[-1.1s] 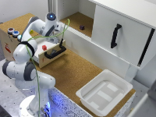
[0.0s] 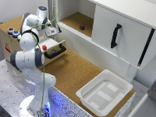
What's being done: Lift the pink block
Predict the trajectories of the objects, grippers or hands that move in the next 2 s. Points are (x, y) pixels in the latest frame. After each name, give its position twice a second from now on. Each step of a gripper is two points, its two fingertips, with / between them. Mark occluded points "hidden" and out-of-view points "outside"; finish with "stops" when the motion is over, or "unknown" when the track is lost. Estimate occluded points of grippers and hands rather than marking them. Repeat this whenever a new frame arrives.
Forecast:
gripper: (45, 34)/(37, 37) (46, 37)/(38, 40) (48, 40)/(41, 42) (51, 42)/(44, 44) (51, 42)/(44, 44)

